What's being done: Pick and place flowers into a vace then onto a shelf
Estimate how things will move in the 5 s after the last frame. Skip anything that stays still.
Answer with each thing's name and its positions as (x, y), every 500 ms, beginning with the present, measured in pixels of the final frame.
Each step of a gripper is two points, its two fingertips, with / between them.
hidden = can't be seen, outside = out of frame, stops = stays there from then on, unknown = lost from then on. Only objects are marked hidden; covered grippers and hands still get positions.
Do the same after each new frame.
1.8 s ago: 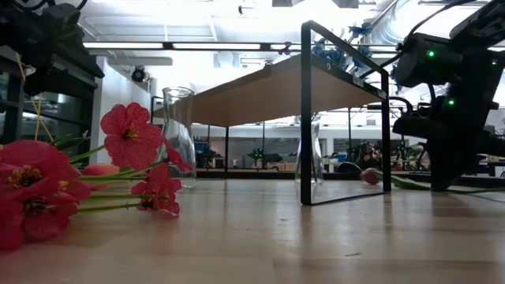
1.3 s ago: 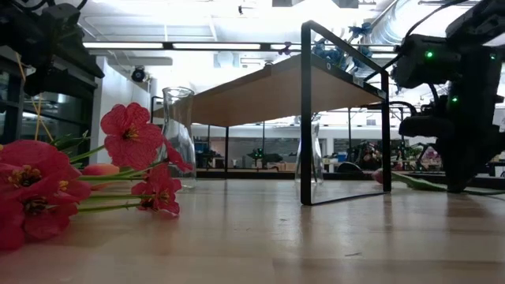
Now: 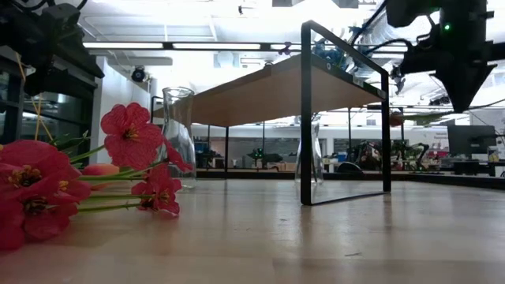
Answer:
red tulip: (436, 116) (427, 85) (411, 62) (392, 27) hidden hidden hidden hidden hidden hidden hidden
robot's right gripper: (465, 111)/(465, 111) (445, 83)/(445, 83) (420, 61)/(420, 61) (401, 39)/(401, 39) outside outside outside outside outside outside outside

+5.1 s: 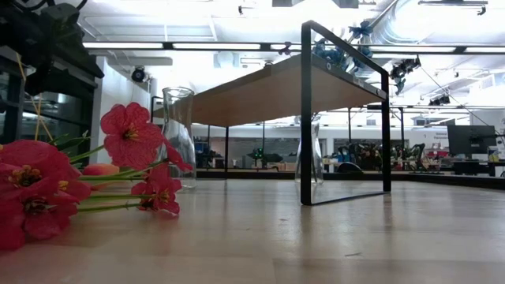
red tulip: hidden (310, 2) (286, 7) (279, 11) (280, 13) (282, 16) (285, 19) (293, 19) (294, 28) (293, 33) (289, 45)
robot's right gripper: outside outside outside (281, 19)/(281, 19) (284, 35)/(284, 35) (289, 43)/(289, 43) (297, 47)/(297, 47) (300, 44)/(300, 44) (300, 51)/(300, 51) (297, 52)/(297, 52) (293, 55)/(293, 55)

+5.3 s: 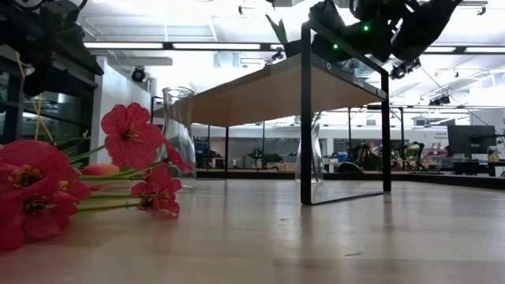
red tulip: (289, 49) (288, 52) (288, 54) (289, 58) (292, 56) (293, 55) (291, 73) (297, 91) (301, 94) stops
clear glass vase: (309, 150) (316, 150) (324, 150) stops
robot's left gripper: (93, 98)/(105, 73) (93, 98)/(105, 73) (93, 98)/(105, 73) (93, 98)/(105, 73) (93, 98)/(104, 73) (93, 98)/(104, 73) (93, 98)/(104, 73) (93, 98)/(104, 73) (93, 98)/(104, 73) (92, 98)/(102, 72) (76, 104)/(88, 73)
robot's right gripper: (292, 61)/(292, 61) (291, 68)/(291, 68) (290, 64)/(290, 64) (294, 70)/(294, 70) (301, 72)/(301, 72) (302, 74)/(302, 74) (300, 72)/(304, 72) (297, 70)/(304, 70) (294, 43)/(300, 43) outside outside

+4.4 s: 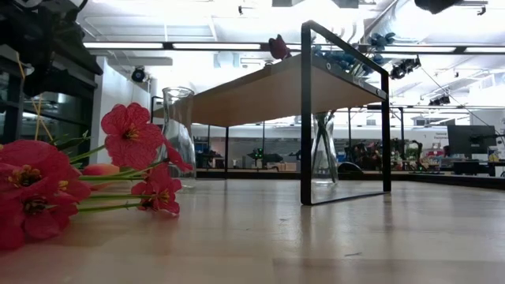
robot's left gripper: (92, 98)/(104, 73) (81, 101)/(91, 71) (73, 108)/(89, 77) (73, 134)/(101, 116) (75, 153)/(106, 149) (75, 165)/(106, 168) (80, 172)/(111, 175) (74, 178)/(108, 181) (75, 184)/(106, 188) (83, 187)/(101, 188) (79, 188)/(84, 188)

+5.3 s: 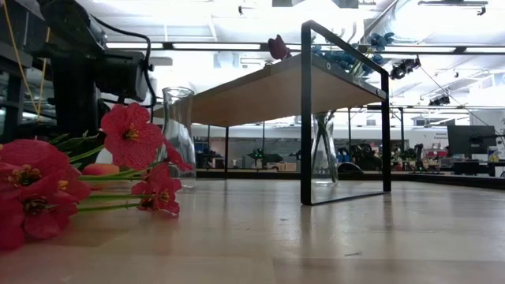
pink blossom sprig: (110, 173) (99, 165) (100, 147) (114, 118) (125, 69) (143, 26) (160, 11) (160, 2) (150, 2) (156, 2) (162, 2)
robot's left gripper: (73, 187)/(78, 188) (56, 176)/(62, 177) (80, 156)/(86, 156) (95, 129)/(100, 127) (114, 77)/(118, 74) (131, 39)/(135, 37) (152, 25)/(154, 22) (171, 1)/outside outside outside outside

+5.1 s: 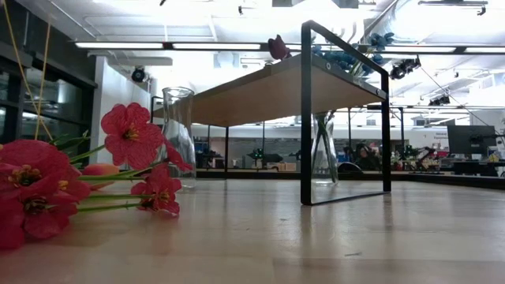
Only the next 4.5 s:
pink blossom sprig: (163, 2) (175, 2) (188, 3) (195, 7) (196, 15) (198, 23) (200, 29) stops
robot's left gripper: outside outside outside (199, 8)/(200, 4) (191, 19)/(193, 16) (197, 34)/(199, 31) (196, 49)/(199, 44) stops

